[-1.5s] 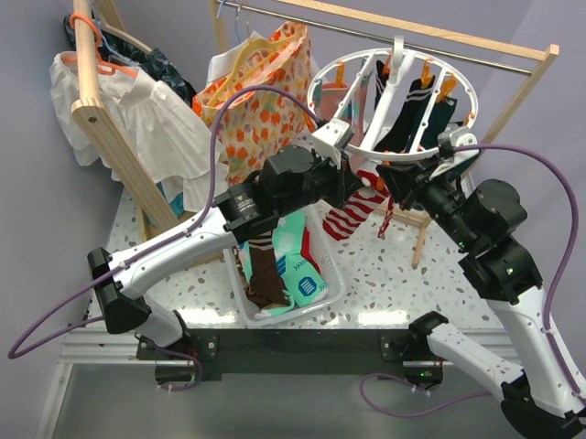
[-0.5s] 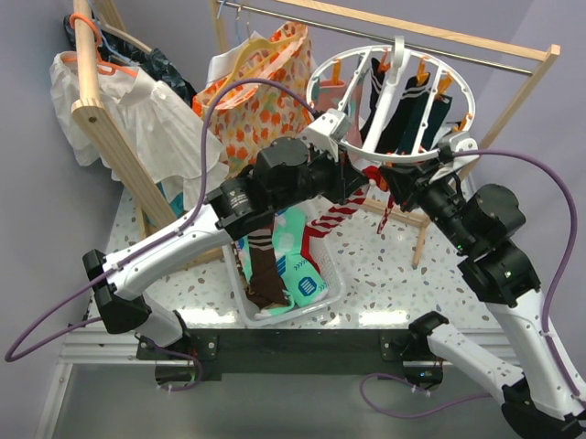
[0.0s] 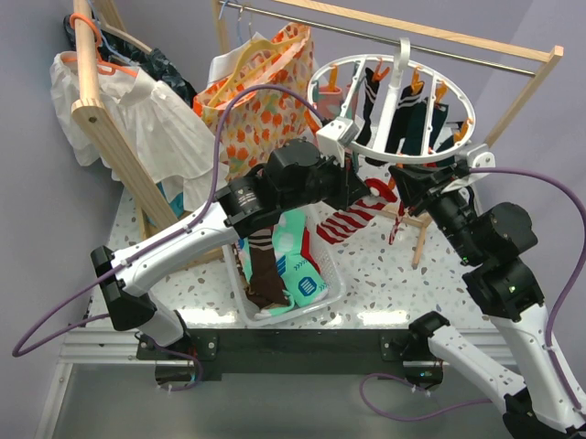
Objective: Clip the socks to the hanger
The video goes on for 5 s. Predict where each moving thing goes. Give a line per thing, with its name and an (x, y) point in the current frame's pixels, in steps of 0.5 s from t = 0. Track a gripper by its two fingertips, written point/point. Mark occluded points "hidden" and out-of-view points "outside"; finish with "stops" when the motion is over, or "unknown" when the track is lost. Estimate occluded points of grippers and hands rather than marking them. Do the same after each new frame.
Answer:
red and white striped sock: (357, 211) (357, 212) (356, 212) (356, 212) (354, 209) (352, 210) (351, 210) (350, 209) (367, 205) (389, 199) (392, 197)
robot's left gripper: (370, 190)/(370, 190) (366, 188)/(366, 188) (365, 187)/(365, 187) (366, 187)/(366, 187) (366, 184)/(366, 184) (365, 183)/(365, 183) (366, 184)/(366, 184) (368, 178)/(368, 178) (369, 178)/(369, 178) (363, 179)/(371, 179) (329, 175)/(357, 180)
robot's right gripper: (392, 165)/(396, 163) (388, 165)/(392, 162) (383, 164)/(387, 162) (381, 165)/(384, 162) (379, 165)/(383, 162) (379, 163)/(383, 161) (381, 161)/(385, 159) (378, 163)/(384, 160) (367, 173)/(396, 154) (369, 180)/(405, 156) (384, 183)/(424, 160)

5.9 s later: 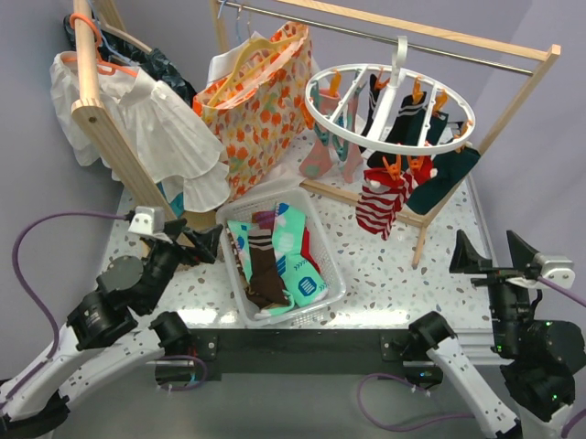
red and white striped sock: (380, 200) (377, 201) (379, 201) (381, 201) (382, 201) hidden hidden (437, 187) (427, 187) (421, 181) (422, 191)
robot's left gripper: (187, 218)/(221, 224) (176, 228)/(210, 231) (177, 228)/(210, 230) (214, 220)/(247, 229) (246, 211)/(277, 223) (245, 210)/(276, 222) (274, 182)/(304, 199) (296, 172)/(325, 192) (298, 172)/(327, 193) stops
robot's right gripper: (461, 228)/(509, 228) (463, 232)/(510, 234) (443, 223)/(489, 221) (432, 223)/(477, 215) (382, 198)/(418, 171) (349, 181)/(379, 158) (389, 147)/(429, 141) (394, 144)/(420, 139) (391, 145)/(418, 138) (390, 142)/(420, 135) (393, 139)/(418, 134)

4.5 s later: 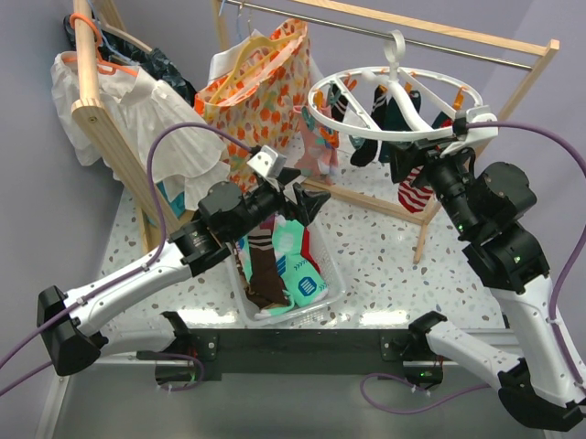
red and white striped sock: (420, 181) (422, 190) (424, 186) (426, 188) (427, 187) (414, 187) (412, 191) (414, 192) (413, 190) (406, 188) (405, 193)
robot's left gripper: (301, 172)/(329, 193) (302, 172)/(330, 193) (305, 174)/(332, 195) (306, 175)/(333, 196) (319, 177)/(344, 204) (334, 173)/(360, 207) (338, 170)/(364, 206) (364, 164)/(386, 201) (374, 149)/(393, 179) (381, 148)/(395, 167) (386, 153)/(390, 159)
robot's right gripper: (390, 142)/(420, 135) (394, 139)/(418, 134) (393, 140)/(420, 134) (401, 139)/(422, 134) (408, 137)/(411, 136) (406, 142)/(416, 140) (401, 142)/(414, 138) (402, 142)/(415, 138) (405, 146)/(418, 141) (400, 149)/(414, 145) (394, 153)/(408, 147)

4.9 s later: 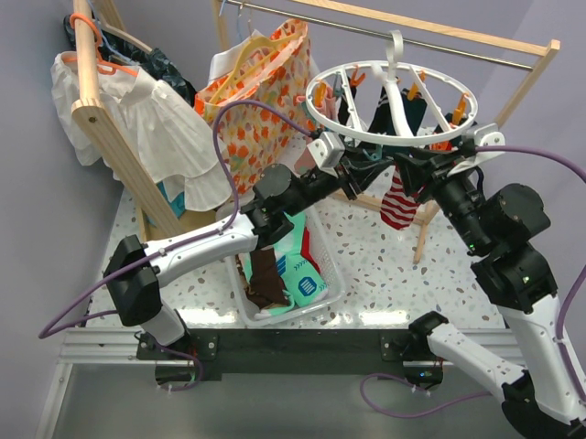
white round clip hanger: (391, 102) (392, 101) (394, 99) (393, 97) (386, 94) (383, 92) stops
red and white striped sock: (405, 194) (407, 189) (407, 186) (407, 191) (403, 176) (400, 176) (397, 176) (399, 178) (400, 180) stops
robot's left gripper: (386, 153)/(391, 160) (384, 156)/(388, 161) (382, 160)/(386, 165) (381, 161)/(385, 166) (380, 159)/(385, 164) (376, 162)/(387, 175) (352, 163)/(373, 187) (294, 201)/(320, 214) (257, 242)/(282, 246) (254, 249)/(270, 251) (291, 235)/(292, 235)
robot's right gripper: (396, 152)/(409, 147) (381, 152)/(393, 145) (372, 159)/(385, 153) (365, 160)/(383, 153) (362, 152)/(376, 148) (364, 152)/(374, 149) (365, 153)/(375, 151) (369, 154)/(378, 151) stops

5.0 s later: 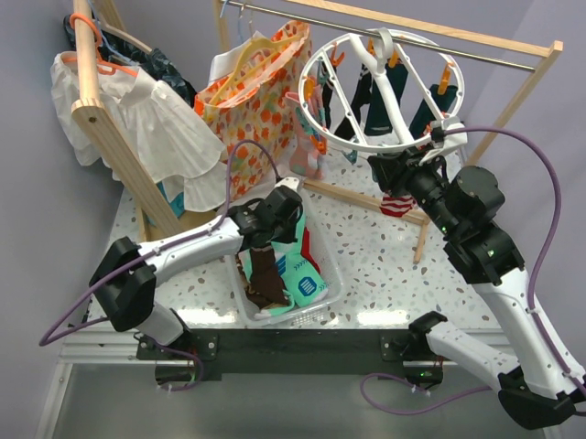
dark brown sock with white cuff stripes: (265, 267) (265, 267) (265, 269) (285, 256) (291, 209) (292, 224) (277, 255) (277, 256) (277, 256) (277, 256) (285, 255)
mint green sock with blue markings: (256, 266) (256, 266) (256, 266) (259, 270) (259, 270) (259, 270) (259, 270) (259, 270) (259, 270) (260, 271) (275, 273)
robot's left gripper: (292, 233)/(293, 233) (269, 233)/(285, 234) (266, 250)/(266, 250) (294, 214)/(294, 214) (290, 180)/(290, 180) (292, 189)/(292, 189) (272, 237)/(285, 240) (242, 230)/(265, 230) (234, 238)/(258, 238) (232, 239)/(253, 239) (275, 230)/(278, 231)

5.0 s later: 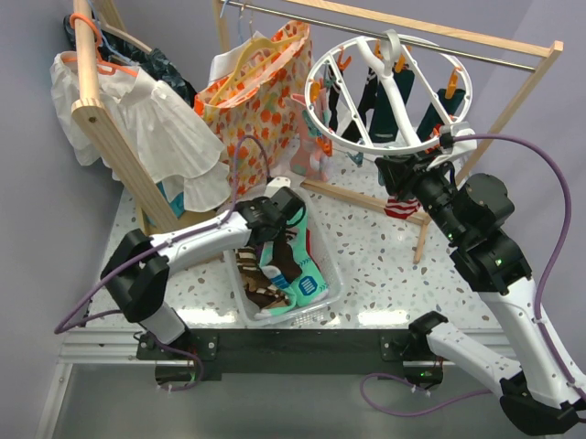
brown and tan striped sock: (254, 277) (254, 277) (254, 276) (254, 273) (254, 256) (255, 255) (262, 259) stops
robot's left gripper: (272, 231)/(274, 231) (268, 226)/(290, 230) (241, 231)/(256, 233) (241, 239)/(242, 239) (255, 209)/(255, 209) (274, 215)/(275, 215) (271, 236)/(280, 237) (275, 227)/(287, 229) (275, 233)/(275, 233) (273, 210)/(284, 211) (274, 237)/(281, 239)

